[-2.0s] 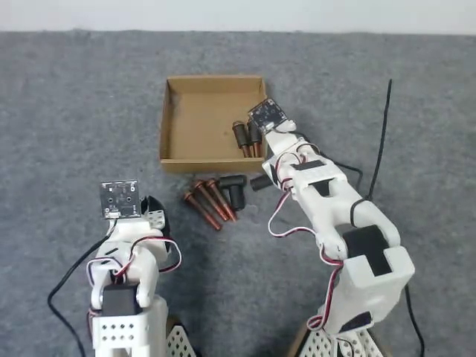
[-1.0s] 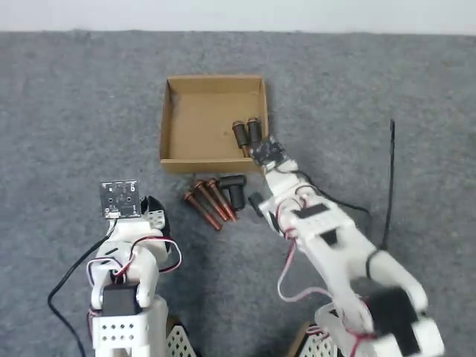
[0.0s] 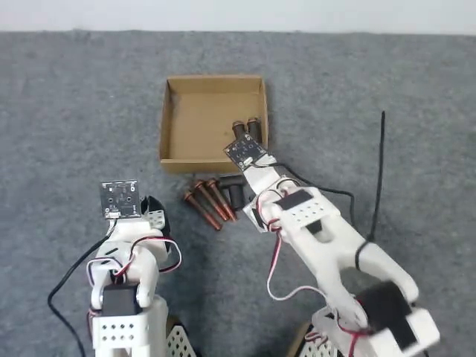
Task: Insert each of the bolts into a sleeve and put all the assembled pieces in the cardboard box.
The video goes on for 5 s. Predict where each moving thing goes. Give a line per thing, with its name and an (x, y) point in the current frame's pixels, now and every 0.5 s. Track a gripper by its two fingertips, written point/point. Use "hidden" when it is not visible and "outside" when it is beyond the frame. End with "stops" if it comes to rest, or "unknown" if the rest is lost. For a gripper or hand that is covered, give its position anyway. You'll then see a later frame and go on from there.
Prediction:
left gripper: (145, 198)/(150, 196) (145, 198)/(150, 196) (145, 198)/(150, 196) (145, 198)/(150, 196) (145, 198)/(150, 196) (145, 198)/(150, 196) (146, 198)/(150, 196) (139, 193)/(144, 191) (132, 187)/(137, 185) (136, 178)/(145, 176) (165, 183)/(178, 179)
right gripper: (253, 210)/(268, 201) (252, 209)/(265, 201) (253, 208)/(265, 200) (264, 208)/(277, 201) (303, 214)/(317, 210) (334, 213)/(348, 213) (338, 212)/(352, 211) stops

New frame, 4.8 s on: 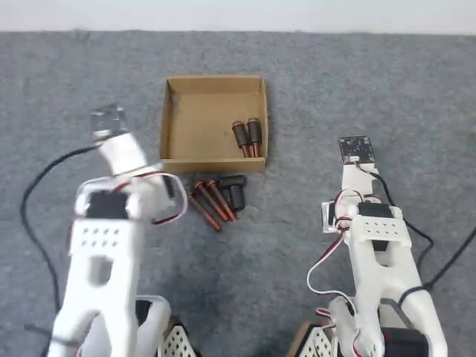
copper bolt: (202, 210) (202, 210) (202, 210) (201, 211) (200, 212) (196, 213) (188, 213) (185, 211) stops
copper bolt: (211, 200) (211, 200) (211, 200) (207, 203) (205, 205) (201, 206) (194, 210) (192, 212) (192, 215) (186, 218) (167, 205)
left gripper: (149, 174)/(161, 171) (189, 196)/(204, 191) (190, 202)/(207, 196) (190, 205)/(207, 198) (188, 205)/(203, 198) (185, 206)/(199, 199) (184, 209)/(196, 203) (183, 209)/(193, 203) (181, 209)/(191, 203) (176, 211)/(185, 206) (158, 199)/(168, 194)

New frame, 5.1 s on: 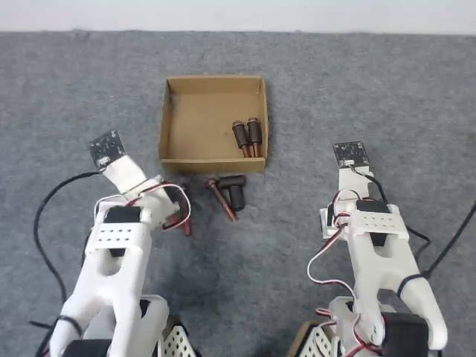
black sleeve: hidden hidden hidden hidden hidden hidden hidden hidden (315, 178) (292, 154) (282, 121)
copper bolt: (162, 202) (161, 208) (161, 213) (161, 213) (161, 213) (161, 212) (161, 211) (160, 215) stops
left gripper: (153, 196)/(164, 190) (152, 202)/(162, 196) (152, 206)/(161, 201) (152, 206)/(162, 201) (152, 206)/(162, 201) (151, 206)/(165, 200) (151, 205)/(163, 200) (150, 208)/(160, 203) stops
right gripper: (335, 217)/(350, 216) (335, 217)/(350, 216) (335, 217)/(350, 216) (335, 217)/(350, 216) (335, 217)/(350, 216) (335, 217)/(350, 216) (335, 217)/(350, 216) (344, 202)/(358, 202) (309, 181)/(322, 178) (286, 157)/(300, 153) (274, 122)/(289, 123)

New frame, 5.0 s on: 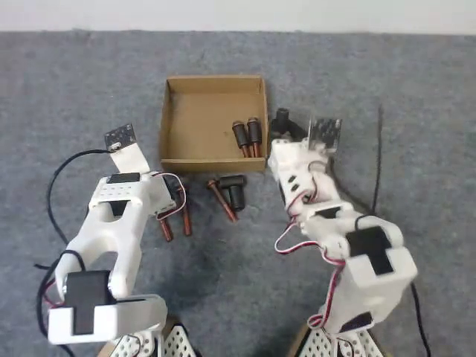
black sleeve: (282, 121) (269, 143) (276, 162) (278, 170) (278, 170) (278, 170) (271, 172) (271, 172) (271, 172) (265, 176) (264, 176)
copper bolt: (159, 216) (159, 216) (160, 216) (160, 210) (156, 181) (179, 124) (229, 118) (254, 117) (254, 120) (253, 130) (252, 135)
left gripper: (150, 208)/(160, 204) (150, 208)/(160, 204) (151, 208)/(161, 204) (151, 202)/(161, 197) (148, 172)/(158, 168) (174, 120)/(184, 117) (224, 113)/(235, 112) (248, 109)/(260, 112) (248, 112)/(260, 115) (247, 123)/(258, 126) (246, 128)/(257, 131)
right gripper: (274, 122)/(289, 123) (262, 143)/(277, 140) (268, 163)/(283, 159) (270, 171)/(286, 167) (270, 171)/(286, 167) (270, 171)/(286, 167) (263, 174)/(279, 168) (263, 174)/(279, 168) (263, 174)/(279, 168) (258, 178)/(273, 171) (257, 178)/(271, 172)

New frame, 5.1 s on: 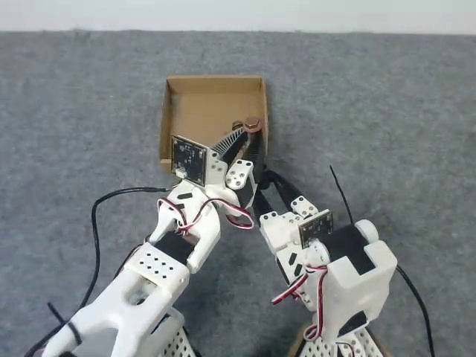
copper bolt: (251, 135) (263, 147) (261, 155) (257, 164) (260, 167) (263, 169) (265, 170) (266, 174) (266, 174) (269, 173) (270, 173)
left gripper: (245, 129)/(257, 132) (257, 142)/(269, 146) (255, 150)/(266, 153) (251, 159)/(262, 163) (248, 159)/(265, 166) (247, 159)/(266, 168) (249, 161)/(269, 170) (253, 165)/(271, 175) (242, 172)/(263, 181) (163, 151)/(190, 148) (135, 168)/(161, 163)

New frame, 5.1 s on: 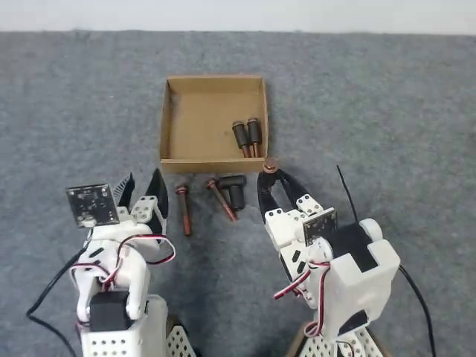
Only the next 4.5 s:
black sleeve: (270, 174) (270, 175) (266, 164) (257, 147) (247, 131) (236, 115) (229, 121) hidden hidden hidden
copper bolt: (270, 173) (270, 173) (266, 163) (257, 147) (247, 133) (237, 119) (231, 127) hidden (235, 139) hidden
left gripper: (132, 173)/(158, 168) (138, 192)/(162, 187) (140, 201)/(154, 197) (140, 202)/(144, 200) stops
right gripper: (262, 175)/(278, 170) (262, 175)/(278, 170) (257, 165)/(275, 158) (248, 149)/(267, 140) (239, 134)/(256, 126) (230, 119)/(245, 113) (224, 128)/(237, 123) (222, 135)/(236, 130) (223, 130)/(240, 123) (230, 139)/(248, 132)

